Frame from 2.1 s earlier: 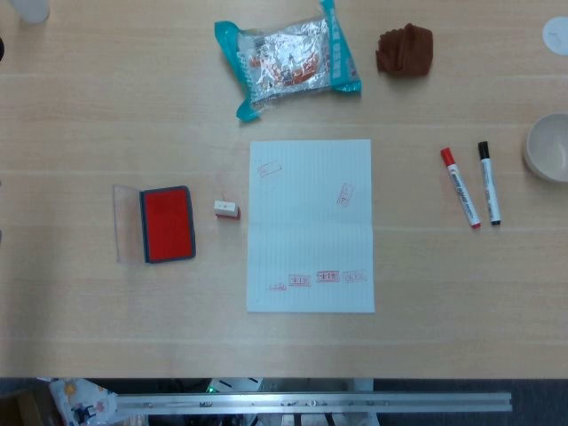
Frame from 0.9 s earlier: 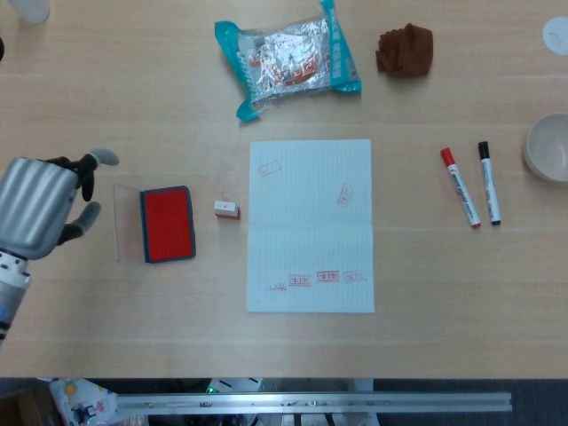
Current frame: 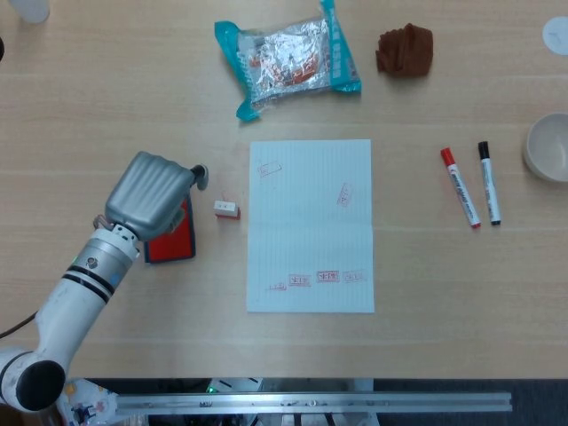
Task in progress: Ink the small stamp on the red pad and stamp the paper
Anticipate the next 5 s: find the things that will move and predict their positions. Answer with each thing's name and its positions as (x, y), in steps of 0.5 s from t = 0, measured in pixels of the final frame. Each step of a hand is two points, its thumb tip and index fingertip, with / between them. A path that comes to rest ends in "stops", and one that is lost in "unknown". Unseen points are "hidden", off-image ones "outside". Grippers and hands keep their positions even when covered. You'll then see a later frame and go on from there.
small white and red stamp: (227, 209) (227, 209) (227, 209) (227, 209) (228, 211) (228, 213) (227, 215) (229, 217) (218, 213) (203, 205) hidden
grey five-fingered robot hand: (182, 212)/(201, 186) (194, 222)/(214, 197) (206, 222)/(224, 194) (212, 223)/(227, 196) (218, 223)/(230, 199) (220, 222)/(232, 202) (220, 222)/(232, 205) (221, 223)/(234, 207) (210, 218)/(223, 202) (189, 213)/(203, 197) (166, 223)/(181, 207)

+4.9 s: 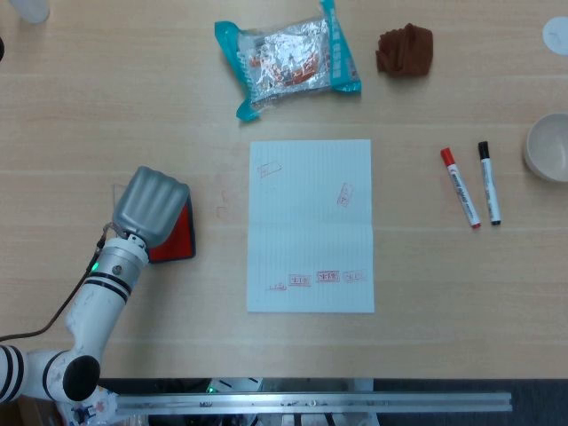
grey five-fingered robot hand: (165, 222)/(180, 206) (169, 225)/(185, 210) (175, 224)/(190, 210) (182, 221)/(197, 206) (185, 219)/(200, 205) (198, 221)/(214, 206) (241, 234)/(258, 220) (259, 255)/(276, 242) (266, 267)/(283, 255) (265, 275)/(283, 264) (267, 277)/(284, 267)

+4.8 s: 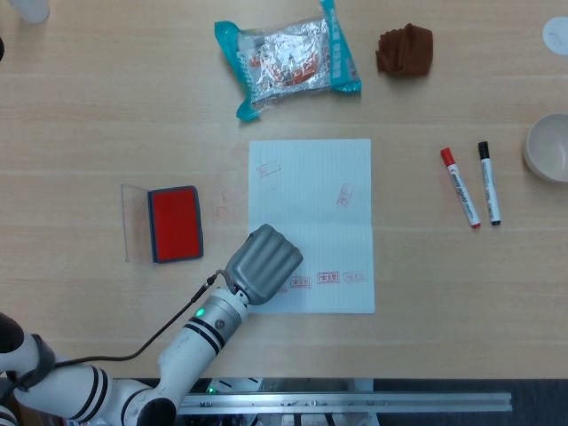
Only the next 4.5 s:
grey five-fingered robot hand: (266, 278)/(284, 267) (267, 277)/(285, 266) (267, 277)/(285, 266) (250, 260)/(268, 248) (234, 244)/(252, 231) (222, 232)/(241, 218) (217, 226)/(238, 210) (216, 233)/(246, 204) (204, 228)/(233, 193) (129, 210)/(147, 172)

